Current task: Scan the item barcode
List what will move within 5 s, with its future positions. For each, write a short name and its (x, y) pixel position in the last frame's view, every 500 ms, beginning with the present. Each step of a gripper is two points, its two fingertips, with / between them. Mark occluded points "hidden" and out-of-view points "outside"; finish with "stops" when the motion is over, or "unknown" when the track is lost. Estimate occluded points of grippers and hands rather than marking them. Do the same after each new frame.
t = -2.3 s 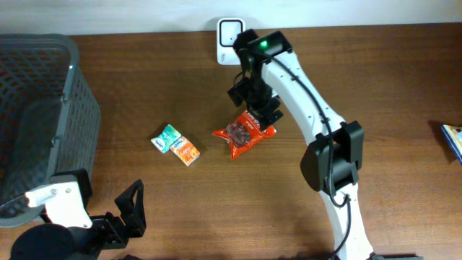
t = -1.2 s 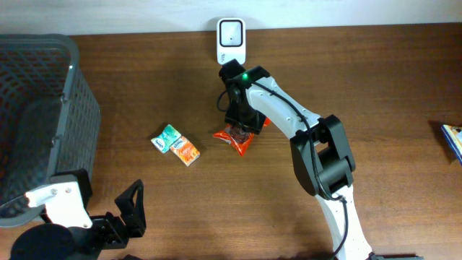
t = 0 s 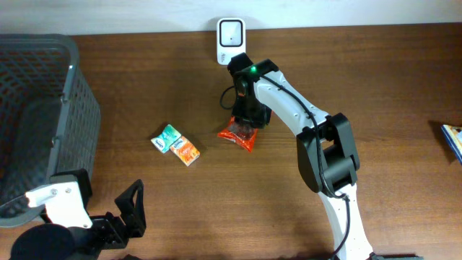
red snack bag: (244, 126) (243, 120) (242, 114) (242, 118) (242, 119) (234, 101) (227, 47) (231, 19) (291, 34) (388, 63) (434, 87)
robot's right gripper: (244, 123)/(253, 126) (244, 112)/(244, 112) (239, 83)/(239, 83) (237, 122)/(258, 119) (239, 124)/(253, 122) (241, 116)/(241, 116) (227, 44)/(227, 44) (234, 20)/(234, 20) (262, 17)/(262, 17) (398, 49)/(398, 49) (456, 86)/outside

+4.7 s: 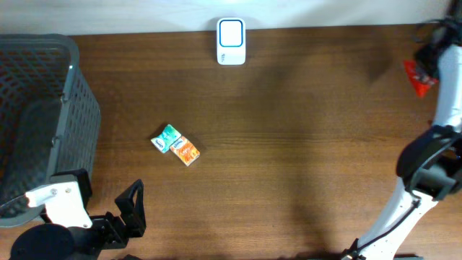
red snack bag: (426, 74) (439, 95) (449, 111) stops
orange tissue pack: (185, 150) (185, 150) (185, 150) (185, 150) (185, 150) (185, 150) (185, 150) (193, 136) (217, 139) (230, 137) (232, 137)
robot's right gripper: (440, 70)/(441, 70) (453, 83)/outside (348, 50)/(368, 62) (216, 128)/(233, 115) (175, 157)/(184, 141) (178, 162)/(185, 150) (183, 156)/(185, 153) (190, 135)/(190, 135) (216, 139)/(216, 139) (262, 120)/(274, 123) (233, 136)/(244, 130)

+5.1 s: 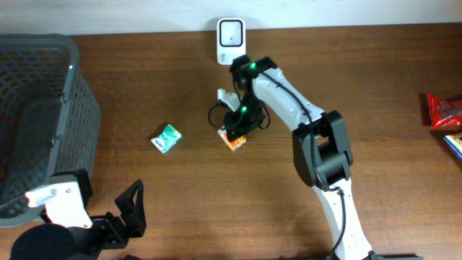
orange tissue pack: (232, 137) (232, 139) (231, 140) (231, 140) (230, 140) hidden hidden hidden hidden (442, 98) (430, 105)
robot's right gripper: (231, 140)/(242, 134) (232, 144)/(241, 139) (229, 137)/(239, 132) (229, 133)/(238, 128) (232, 135)/(232, 135) (246, 57)/(246, 57) (232, 17)/(232, 17) (230, 28)/(230, 28) (292, 15)/(292, 15) (435, 80)/(436, 80) (446, 84)/outside

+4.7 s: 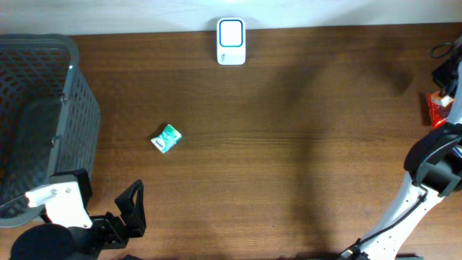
orange tissue pack: (442, 98) (421, 110) (409, 116) stops
teal tissue pack: (166, 138) (166, 138) (166, 138) (166, 138) (166, 138) (173, 143) (183, 148) (183, 149) (186, 152) (186, 152) (192, 138)
robot's right gripper: (453, 89)/(455, 91) (440, 84)/(459, 101) (348, 89)/(367, 99) (200, 118)/(215, 108) (155, 133)/(168, 117) (177, 150)/(188, 139) (183, 140)/(191, 123) (191, 163)/(195, 150) (184, 141)/(192, 129) (189, 152)/(196, 142) (197, 133)/(197, 132)

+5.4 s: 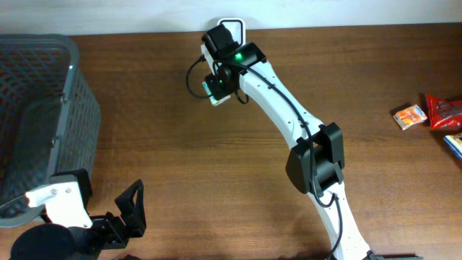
teal tissue pack: (216, 92) hidden (238, 35) (337, 53) (405, 84) (427, 135) (428, 141) hidden (430, 139) stops
robot's right gripper: (222, 86)/(222, 86) (239, 19)/(239, 19) (248, 19)/(248, 19) (322, 16)/(322, 16) (443, 94)/(443, 94) (431, 100)/(460, 121) (392, 44)/(433, 64) (366, 75)/(410, 90) (365, 127)/(405, 141) (360, 136)/(399, 149) (355, 153)/(394, 167)

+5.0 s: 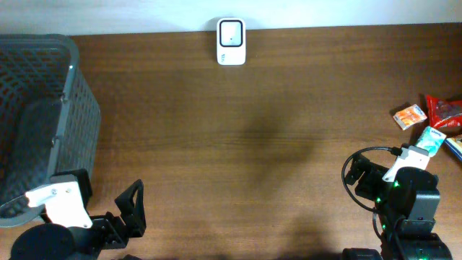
robot's left gripper: (91, 190)/(140, 183) (91, 190)/(140, 183) (91, 190)/(140, 183) (91, 190)/(140, 183) (91, 190)/(140, 183) (91, 192)/(140, 185) (111, 157)/(160, 168) (105, 166)/(154, 175) (103, 154)/(149, 158) (109, 156)/(151, 157) (117, 165)/(155, 163)
robot's right gripper: (355, 153)/(394, 167) (333, 152)/(371, 154) (326, 154)/(364, 151) (328, 156)/(365, 155) stops

